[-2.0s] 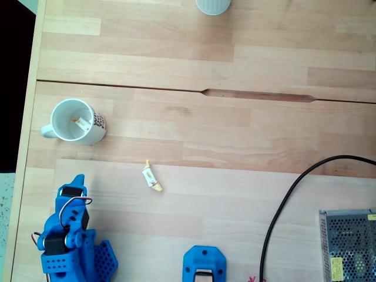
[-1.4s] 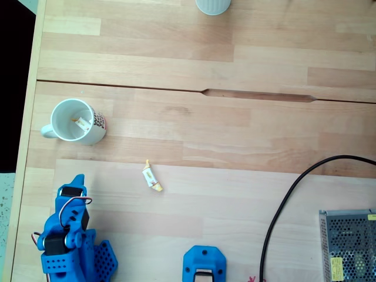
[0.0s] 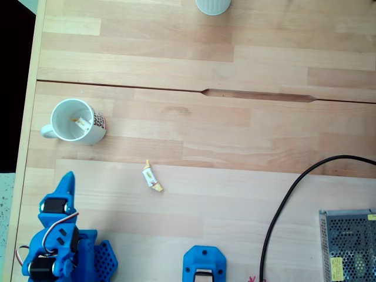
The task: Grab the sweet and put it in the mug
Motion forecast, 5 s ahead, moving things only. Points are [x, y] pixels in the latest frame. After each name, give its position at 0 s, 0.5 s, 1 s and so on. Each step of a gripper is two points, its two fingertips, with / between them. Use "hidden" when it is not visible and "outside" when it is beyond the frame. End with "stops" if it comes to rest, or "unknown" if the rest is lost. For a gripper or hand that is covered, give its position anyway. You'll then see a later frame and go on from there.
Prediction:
gripper: [73, 174]/[73, 173] [85, 173]/[85, 172] [93, 187]/[93, 186] [137, 203]/[137, 202] [142, 195]/[143, 195] [131, 178]/[132, 178] [153, 174]/[154, 174] [155, 179]/[156, 179] [169, 164]/[169, 164] [164, 170]/[166, 169] [159, 178]/[186, 156]

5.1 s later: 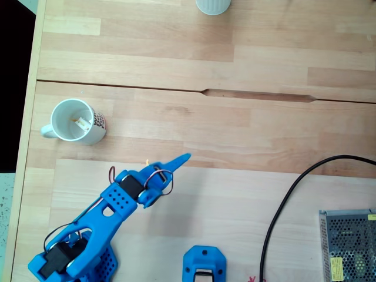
white and yellow wrapped sweet: [151, 177] [151, 177] [151, 177] [151, 177] [151, 177] [151, 177] [151, 177] [151, 176] [149, 173] [149, 169] [149, 169]
gripper: [153, 185]/[184, 160] [144, 185]/[175, 162] [141, 185]/[170, 165] [138, 191]/[167, 172] [138, 192]/[166, 173] [139, 191]/[155, 180] [160, 193]/[177, 185] [157, 190]/[174, 182] [153, 185]/[170, 176] [145, 183]/[162, 174] [145, 184]/[161, 175]

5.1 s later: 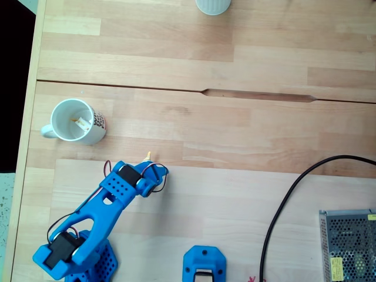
gripper: [145, 184]/[160, 175] [144, 183]/[160, 174] [137, 175]/[152, 164] [137, 174]/[153, 167] [137, 173]/[155, 167] [137, 173]/[155, 167] [138, 174]/[155, 169] [138, 174]/[155, 169] [138, 173]/[148, 170] stops

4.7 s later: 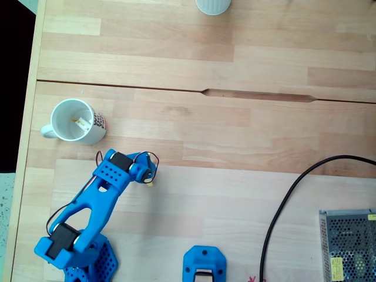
white and yellow wrapped sweet: [147, 169] [147, 169] [147, 169] [146, 169] [143, 169] [143, 169] [137, 164] [121, 150] [105, 136] [95, 127] [90, 120]
gripper: [138, 173]/[147, 170] [138, 173]/[147, 170] [138, 173]/[147, 170] [139, 171]/[147, 168] [139, 171]/[143, 170] [139, 171]/[143, 170] [139, 169]/[143, 168] [139, 156]/[143, 154] [101, 132]/[104, 129] [93, 131]/[95, 128] [88, 118]/[90, 114]

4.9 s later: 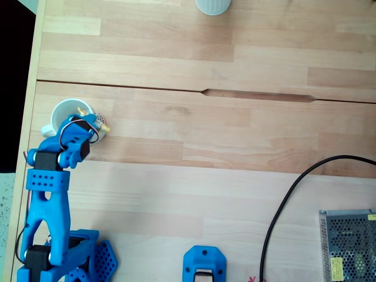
white and yellow wrapped sweet: [93, 120] [77, 118] [75, 118] [82, 129] stops
gripper: [90, 123]/[92, 120] [73, 120]/[74, 116] [73, 123]/[74, 119] [77, 132]/[79, 127] [78, 134]/[84, 118] [78, 134]/[82, 124] [75, 129]/[76, 126] [114, 165]/[115, 164] [126, 200]/[126, 199] [115, 218]/[116, 218] [122, 206]/[123, 205]

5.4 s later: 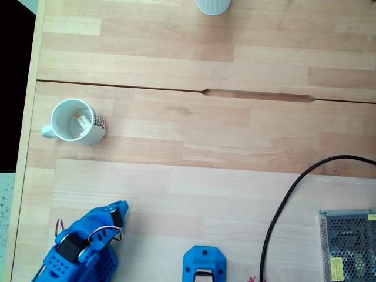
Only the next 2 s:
gripper: [124, 204]/[124, 204] [105, 192]/[105, 192] [99, 190]/[99, 190] stops

